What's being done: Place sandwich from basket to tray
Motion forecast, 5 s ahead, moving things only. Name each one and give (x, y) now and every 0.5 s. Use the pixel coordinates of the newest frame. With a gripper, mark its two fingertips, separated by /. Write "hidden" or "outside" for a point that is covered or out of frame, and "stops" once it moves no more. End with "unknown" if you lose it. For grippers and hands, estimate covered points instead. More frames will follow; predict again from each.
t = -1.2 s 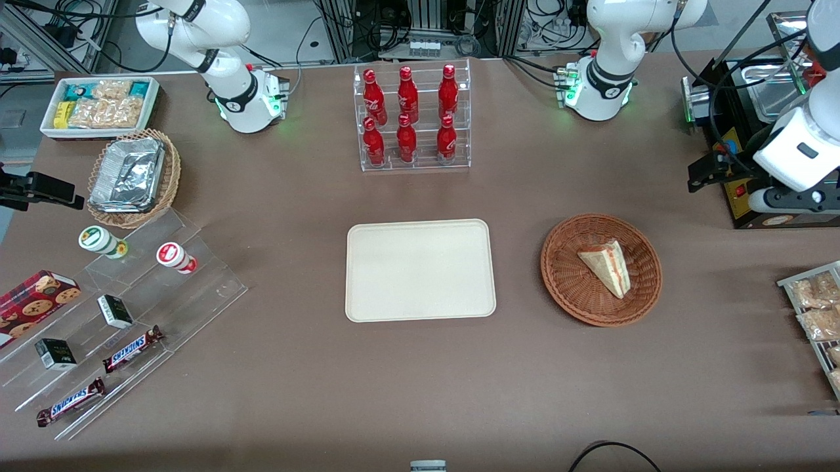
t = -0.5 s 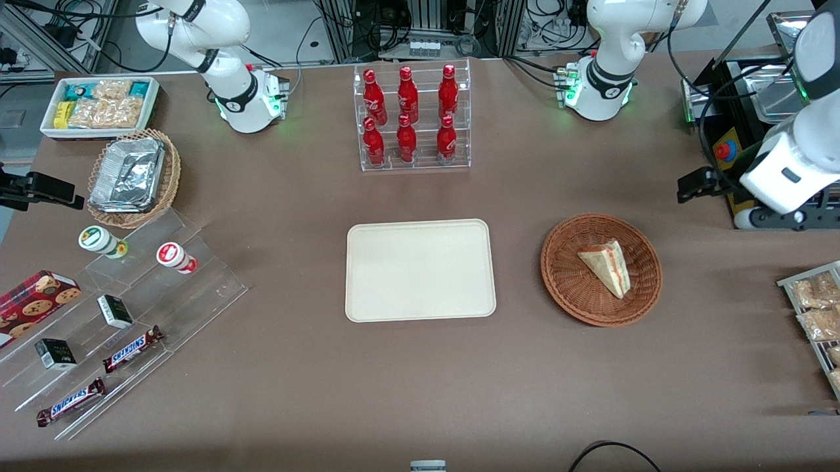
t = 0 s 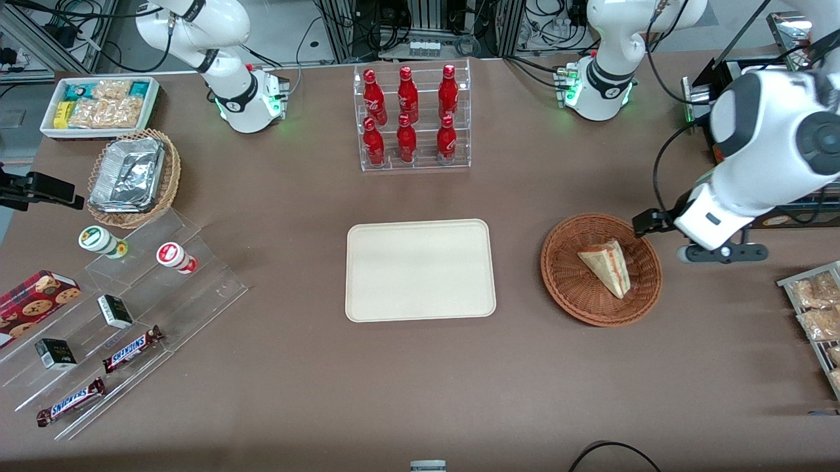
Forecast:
triangular sandwich: (606, 266) (606, 266) (606, 266) (606, 266) (606, 266) (606, 266) (607, 266) (592, 264) (537, 268) (469, 274) (440, 274)
gripper: (640, 233)/(684, 232) (624, 246)/(663, 239) (618, 256)/(647, 237) (613, 262)/(634, 237) (602, 266)/(623, 241) (597, 267)/(617, 242) (602, 261)/(609, 252) (596, 255)/(600, 251) (531, 258)/(537, 255) (464, 258)/(470, 256) (421, 259)/(427, 257)

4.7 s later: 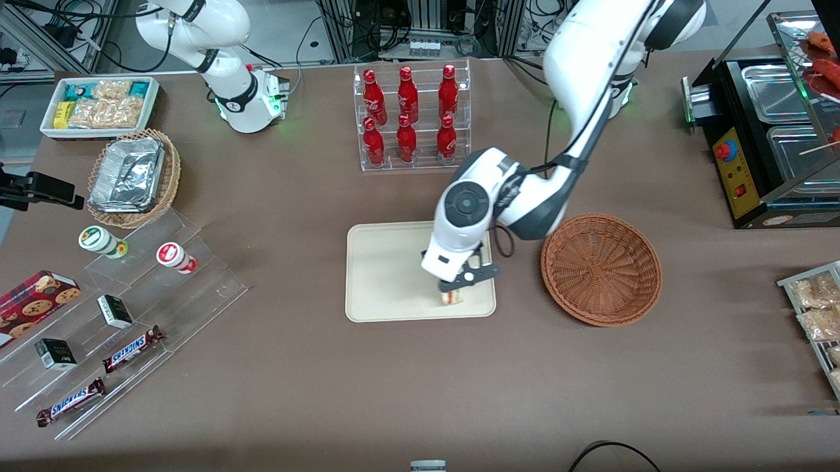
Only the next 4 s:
triangular sandwich: (450, 275) (435, 274) (428, 274) stops
gripper: (446, 261)/(452, 259) (420, 259)/(425, 257) (425, 259)/(431, 257) (422, 264)/(429, 260) (405, 267)/(435, 253) (419, 257)/(456, 241) (487, 273)/(528, 259) (550, 274)/(595, 263) (587, 256)/(635, 252)

